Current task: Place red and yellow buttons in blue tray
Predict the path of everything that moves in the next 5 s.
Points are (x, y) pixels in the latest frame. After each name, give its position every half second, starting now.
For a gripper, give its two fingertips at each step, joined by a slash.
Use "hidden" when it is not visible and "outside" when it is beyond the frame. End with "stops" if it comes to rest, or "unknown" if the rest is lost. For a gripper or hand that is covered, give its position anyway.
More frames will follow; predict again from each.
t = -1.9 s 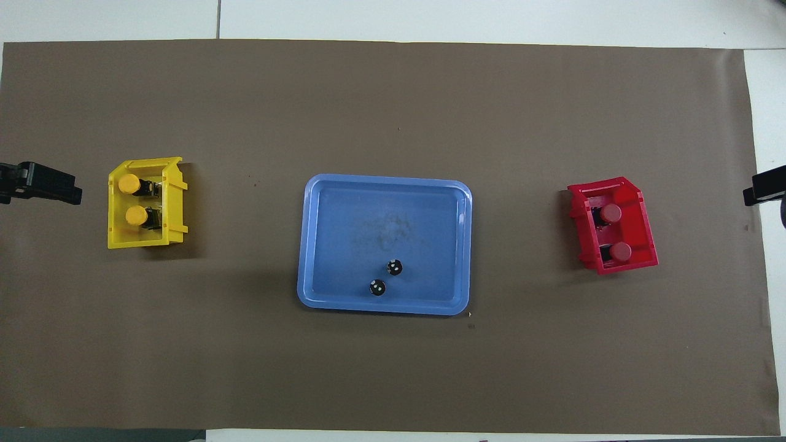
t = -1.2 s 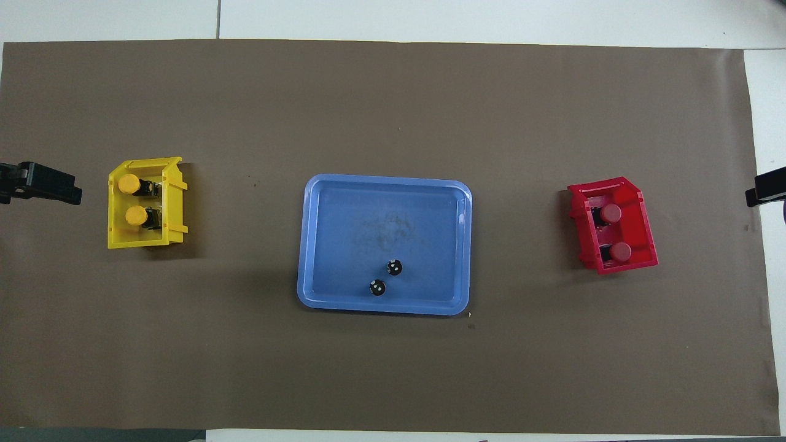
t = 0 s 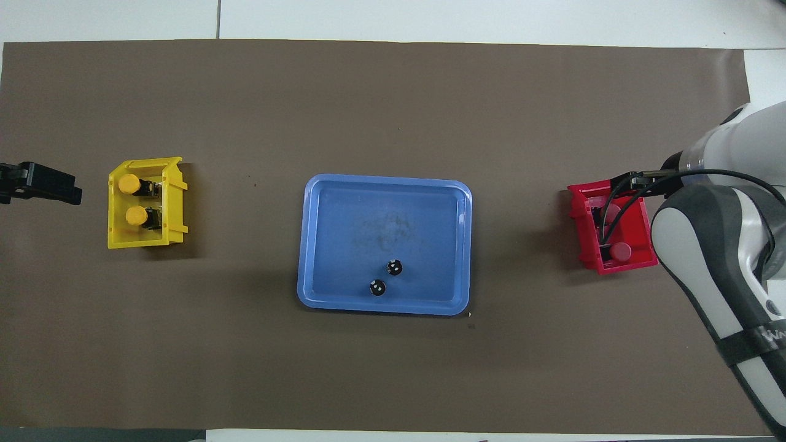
red button: (608, 214) (608, 214) (608, 214) hidden hidden (522, 178) hidden hidden (395, 225) stops
robot's left gripper: (72, 195)/(5, 196) (72, 195)/(5, 196) (77, 197)/(11, 197) (74, 199)/(8, 199) (77, 206)/(11, 207) (91, 188)/(47, 190) (133, 177)/(97, 180) (137, 173)/(105, 177) (141, 173)/(110, 177) (146, 176)/(116, 180) (133, 174)/(112, 177)
robot's right gripper: (665, 192)/(617, 192) (640, 201)/(606, 201) (630, 205)/(598, 205) (622, 211)/(595, 211) (635, 198)/(614, 199) (537, 172)/(514, 170) (416, 217)/(396, 213) (407, 223)/(386, 220) (447, 196)/(406, 189) (625, 207)/(577, 210) (661, 244)/(619, 252)

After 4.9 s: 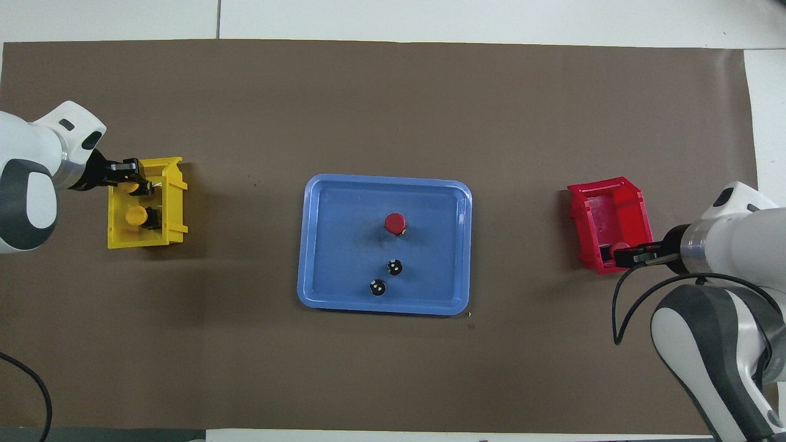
red button: (618, 252) (618, 252) (618, 252) (618, 252) (619, 249) (615, 229) (577, 192) hidden hidden (443, 226) (443, 226)
yellow button: (136, 185) (254, 197) (338, 210) (352, 220) stops
robot's left gripper: (137, 176)/(117, 179) (205, 147)/(182, 154) (354, 202)/(333, 209) (360, 207)/(341, 213) (365, 207)/(339, 217) (256, 185)/(199, 201) (56, 202)/outside (104, 188)/(55, 189) (143, 192)/(108, 193) (154, 204)/(120, 205) (138, 203)/(118, 204)
robot's right gripper: (662, 245)/(620, 253) (651, 243)/(616, 249) (644, 244)/(612, 250) (639, 247)/(608, 253) (630, 249)/(611, 253) (656, 224)/(634, 229) (562, 186)/(538, 187) (466, 212)/(445, 212) (462, 224)/(442, 223) (464, 225)/(435, 224) (542, 178)/(490, 169)

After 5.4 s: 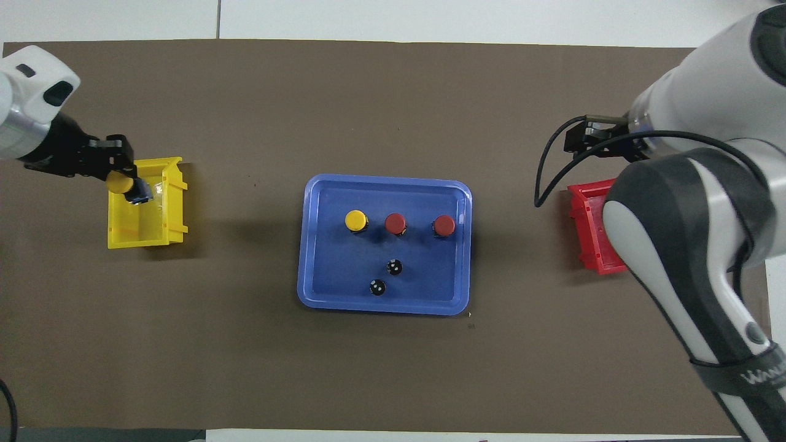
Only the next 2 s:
yellow button: (126, 185) (221, 205) (316, 225) stops
robot's left gripper: (132, 171)/(109, 175) (289, 197)/(269, 202) (327, 211)/(309, 216) (327, 208)/(309, 214) (326, 199)/(279, 209)
robot's right gripper: (642, 162)/(580, 153) (778, 177)/(704, 170) outside outside/(785, 200) outside/(779, 199)

